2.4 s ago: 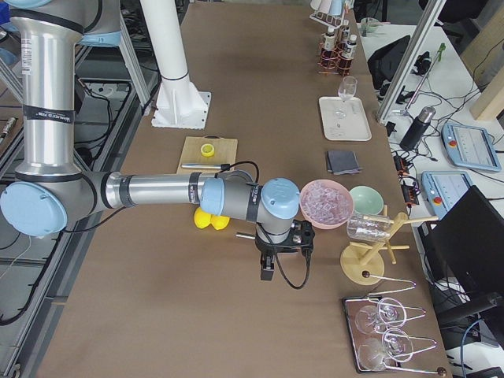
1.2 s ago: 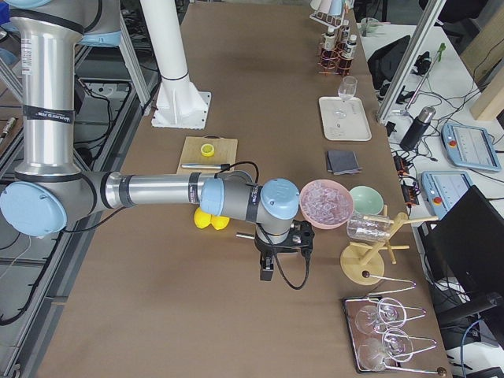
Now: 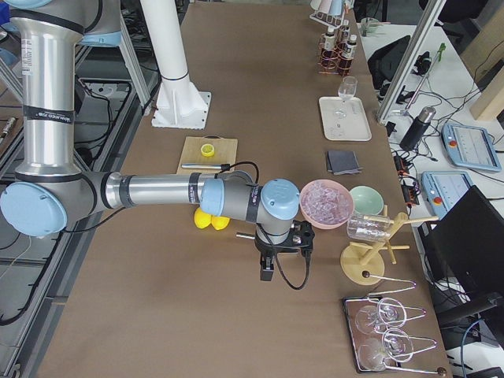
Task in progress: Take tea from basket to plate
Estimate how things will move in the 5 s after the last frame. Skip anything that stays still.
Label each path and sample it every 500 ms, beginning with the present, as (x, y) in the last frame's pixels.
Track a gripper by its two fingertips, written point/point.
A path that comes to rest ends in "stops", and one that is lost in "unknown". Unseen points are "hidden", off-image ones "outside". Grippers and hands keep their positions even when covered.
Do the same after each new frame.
copper wire basket: (335, 54) (335, 54) (335, 54) (335, 54) (335, 54) (333, 49) (327, 40) (318, 35) (300, 37) (284, 46) (271, 63)
tea bottle: (346, 55) (346, 55) (346, 55) (346, 55) (346, 55) (344, 51) (339, 42) (330, 36) (314, 37) (299, 47) (285, 66)
tea bottle: (328, 48) (328, 48) (328, 48) (328, 48) (328, 48) (325, 43) (320, 33) (311, 28) (293, 32) (277, 41) (265, 57)
tea bottle: (342, 41) (342, 41) (342, 41) (342, 41) (342, 41) (340, 36) (335, 27) (325, 21) (304, 23) (288, 33) (279, 50)
robot's left gripper: outside outside outside/(337, 4) (354, 5)/(337, 9) (353, 9)/(338, 12) (348, 11)/(344, 12) outside outside outside outside/(288, 1) (284, 18)/(279, 19)
robot's right gripper: (265, 246)/(264, 275) (263, 247)/(262, 276) (263, 248)/(261, 277) (262, 249)/(261, 277) (262, 249)/(261, 277) (262, 248)/(261, 277) (262, 248)/(261, 277) (263, 248)/(261, 277) (265, 247)/(265, 275) (276, 234)/(276, 261) (287, 208)/(286, 233)

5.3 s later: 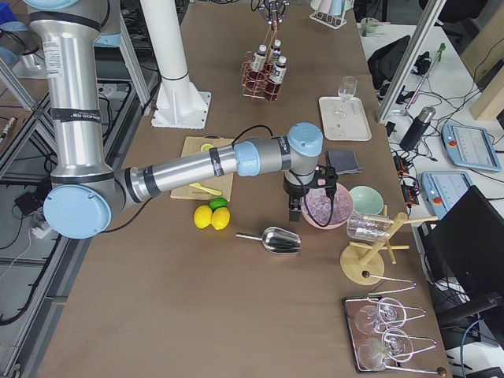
copper wire basket: (262, 75) (264, 84) (266, 90) (268, 97) (269, 103) stops
tea bottle: (276, 79) (276, 87) (277, 93) (279, 99) (280, 105) (280, 105) (280, 105) (280, 105) (280, 105) (283, 102) (297, 90)
tea bottle: (256, 68) (257, 77) (259, 83) (260, 89) (261, 95) (261, 95) (261, 95) (261, 95) (261, 95) (261, 95) hidden
tea bottle: (272, 62) (276, 69) (277, 75) (277, 81) (277, 87) (277, 87) (277, 87) (277, 87) (277, 87) (277, 87) hidden
robot's left gripper: (277, 30)/(273, 30) (269, 41)/(264, 42) (268, 50)/(263, 51) (269, 56)/(264, 56) stops
robot's right gripper: (293, 195)/(292, 219) (300, 157)/(297, 179) (298, 123)/(290, 140) (288, 97)/(279, 112) (282, 84)/(273, 98) (283, 79)/(274, 91) (286, 80)/(278, 91) (284, 81)/(277, 91) (281, 85)/(278, 90) (282, 81)/(279, 86) (292, 59)/(289, 64)

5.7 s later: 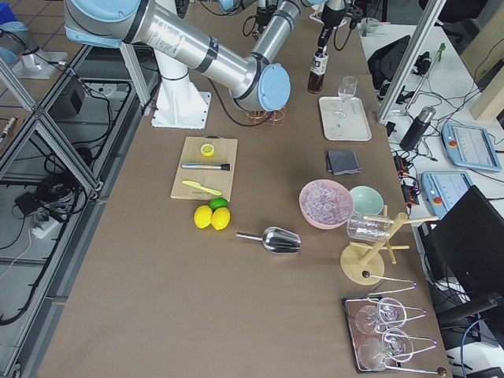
copper wire basket: (269, 102) (273, 95) (277, 87) (279, 63) (286, 38) (300, 22) (311, 15) (319, 18) (327, 21) (331, 25) (334, 30)
tea bottle: (317, 72) (326, 83) (334, 94) (342, 107) (345, 114) stops
tea bottle: hidden hidden hidden (273, 39) (280, 31) (293, 16) (304, 9) (312, 12) (321, 16) (326, 20) (328, 24)
tea bottle: hidden hidden hidden (287, 39) (294, 30) (308, 15) (319, 7) (326, 9) (334, 12) (337, 16) (339, 20)
robot's left gripper: (271, 57)/(266, 57) (277, 50)/(272, 51) (280, 33)/(275, 34) outside/(287, 1) outside outside outside outside outside outside outside
robot's right gripper: (323, 50)/(321, 54) (334, 62)/(332, 67) (343, 79)/(341, 84) (348, 92)/(348, 97) (348, 96)/(348, 101) (349, 90)/(349, 100) (340, 75)/(340, 89) (311, 93)/(312, 109) (288, 152)/(291, 171) (270, 215)/(273, 240) (271, 241)/(274, 268)

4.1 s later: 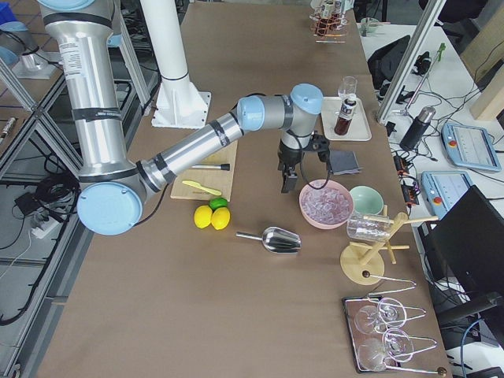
copper wire basket: (329, 22) (332, 26) (334, 31) (337, 38) (339, 43) stops
tea bottle: (324, 17) (326, 21) (329, 25) (332, 33) (333, 37) stops
tea bottle: (335, 13) (337, 17) (339, 21) (342, 27) (346, 31) stops
robot's right gripper: (281, 171)/(284, 191) (269, 227)/(272, 254) (272, 243)/(276, 271) (273, 248)/(277, 275) (273, 249)/(276, 277) stops

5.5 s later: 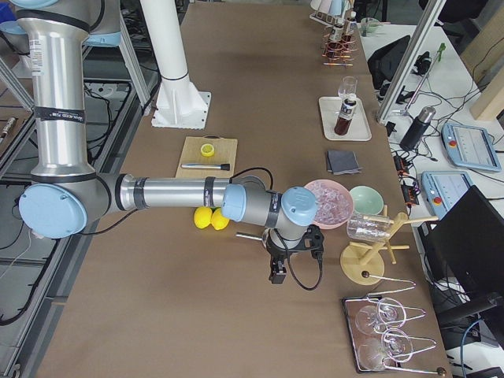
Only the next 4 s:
robot's left gripper: (293, 0)/(295, 4) outside outside outside outside stops

